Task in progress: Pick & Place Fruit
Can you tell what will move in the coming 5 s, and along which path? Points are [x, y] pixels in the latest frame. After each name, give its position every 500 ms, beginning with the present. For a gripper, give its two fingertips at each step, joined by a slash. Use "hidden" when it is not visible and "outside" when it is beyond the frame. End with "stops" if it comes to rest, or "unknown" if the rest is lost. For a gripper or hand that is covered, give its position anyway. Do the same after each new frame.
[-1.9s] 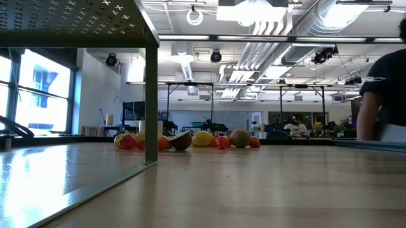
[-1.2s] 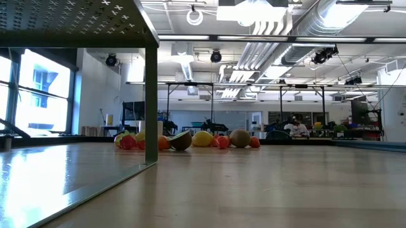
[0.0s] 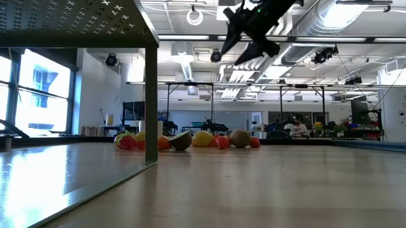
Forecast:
brown kiwi: [240, 138] [240, 138] [240, 138] [240, 138] [237, 138] [235, 139] [233, 138] [230, 134] [228, 87] [224, 22] [223, 6]
robot's right gripper: [222, 53]/[236, 63] [235, 86]/[252, 91] [243, 97]/[258, 101] [239, 116]/[252, 119] [234, 137]/[246, 137] [228, 137]/[240, 137] [228, 137]/[238, 138] [229, 135]/[237, 137] [227, 88]/[233, 95] [224, 12]/[228, 26] outside/[223, 5]

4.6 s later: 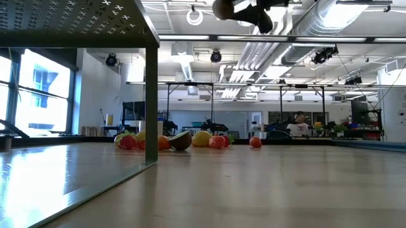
brown kiwi: [223, 8] [223, 5] [222, 2] [222, 0] hidden hidden hidden hidden hidden hidden hidden
robot's right gripper: [223, 3]/[227, 18] outside/[222, 1] outside outside outside outside outside outside outside outside outside

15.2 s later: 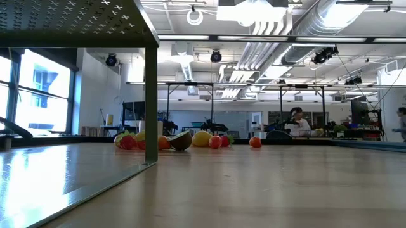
robot's right gripper: outside outside outside outside outside outside outside outside outside [213, 18]/[230, 33] [234, 58]/[252, 66]

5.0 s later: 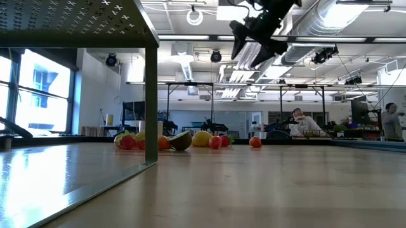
robot's right gripper: [234, 58]/[252, 66] [237, 95]/[254, 101] [246, 131]/[264, 133] [247, 139]/[264, 139] [242, 138]/[259, 139] [244, 139]/[261, 139] [245, 139]/[262, 139] [246, 141]/[260, 141] [247, 146]/[260, 146] [251, 147]/[258, 146] [253, 146]/[258, 145]

